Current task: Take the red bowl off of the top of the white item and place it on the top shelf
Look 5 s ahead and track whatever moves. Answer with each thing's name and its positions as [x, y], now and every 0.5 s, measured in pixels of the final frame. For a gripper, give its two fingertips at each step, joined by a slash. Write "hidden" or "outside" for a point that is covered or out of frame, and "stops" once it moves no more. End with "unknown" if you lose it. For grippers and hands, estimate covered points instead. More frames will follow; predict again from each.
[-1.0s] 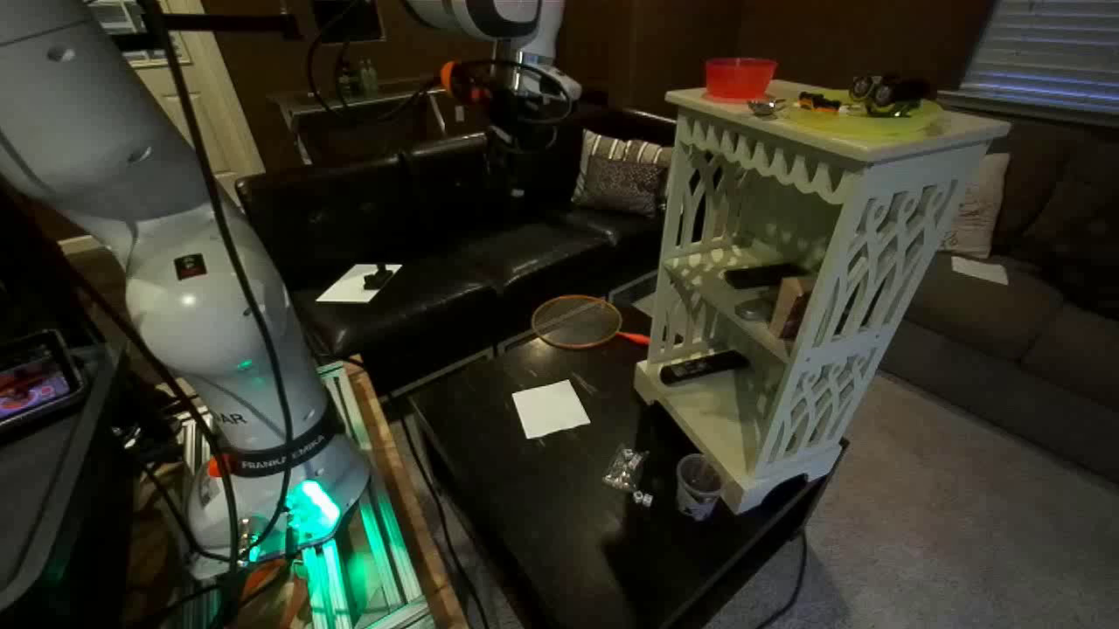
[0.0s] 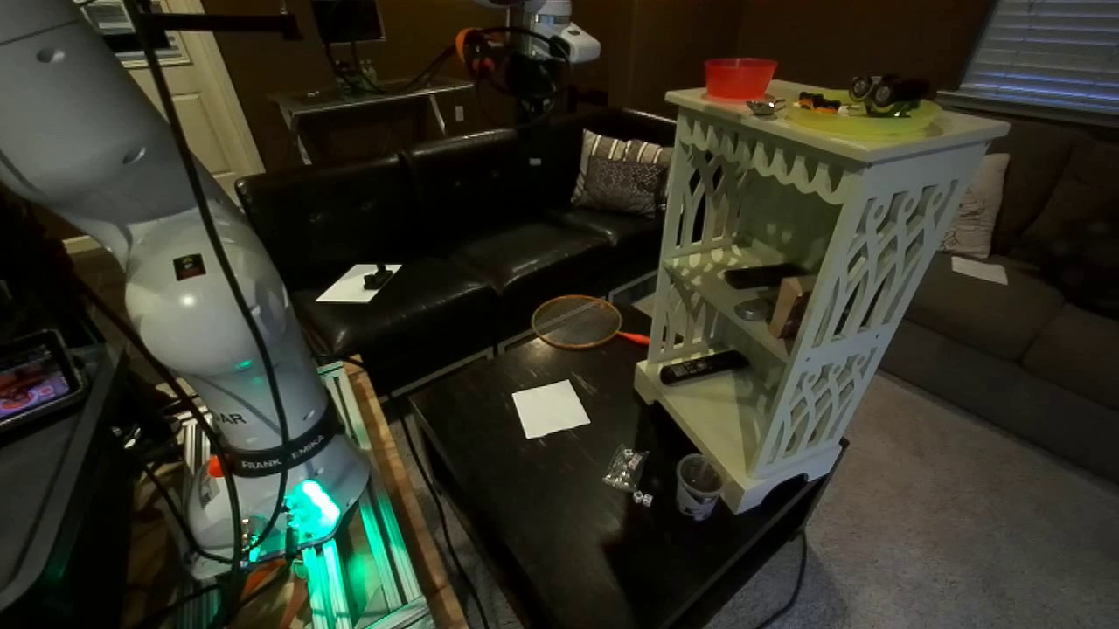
gripper: [536, 177]/[528, 158] [543, 101]/[552, 77] [581, 41]/[605, 13] [601, 47]/[631, 19] [635, 48]/[671, 19] [659, 60]/[698, 33] [683, 58]/[723, 31] [697, 62]/[735, 38] [698, 76]/[730, 55] [711, 76]/[727, 66] [721, 68]/[722, 67]

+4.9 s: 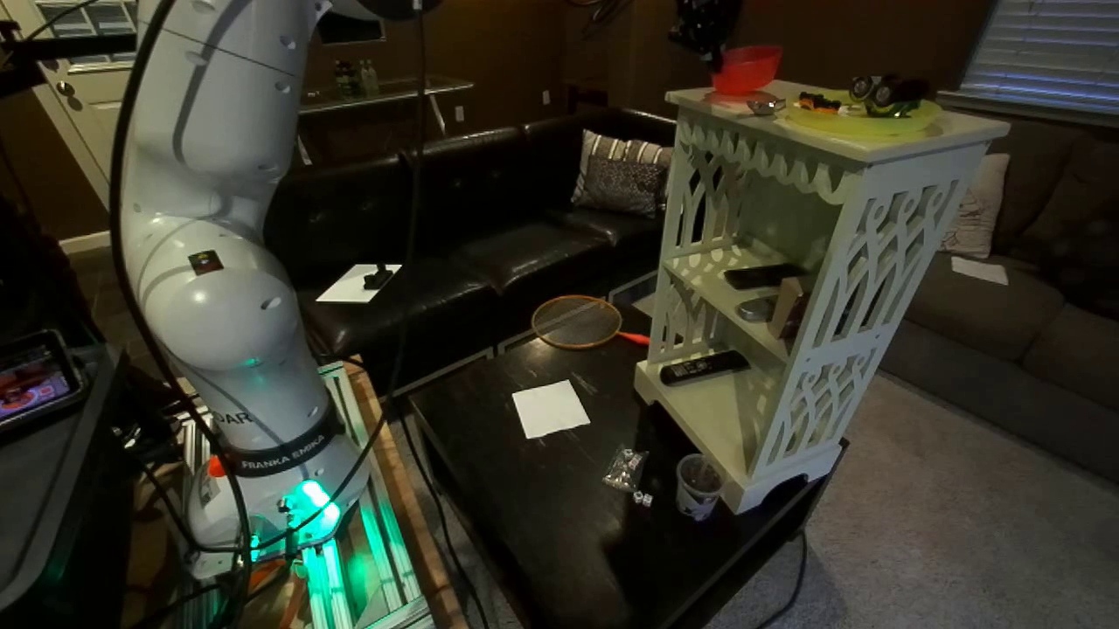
red bowl: [745, 70] [716, 27] [675, 2] [630, 98] [614, 133] [603, 179] [591, 225] [588, 258] [610, 256] [654, 247] [699, 252]
gripper: [721, 69]/[722, 68] [717, 33]/[718, 32] outside [613, 96]/[615, 96] [597, 120]/[598, 120] [594, 160]/[595, 160] [584, 233]/[585, 233] [567, 263]/[568, 263] [581, 260]/[582, 259] [637, 255]/[638, 255] [672, 262]/[673, 261]

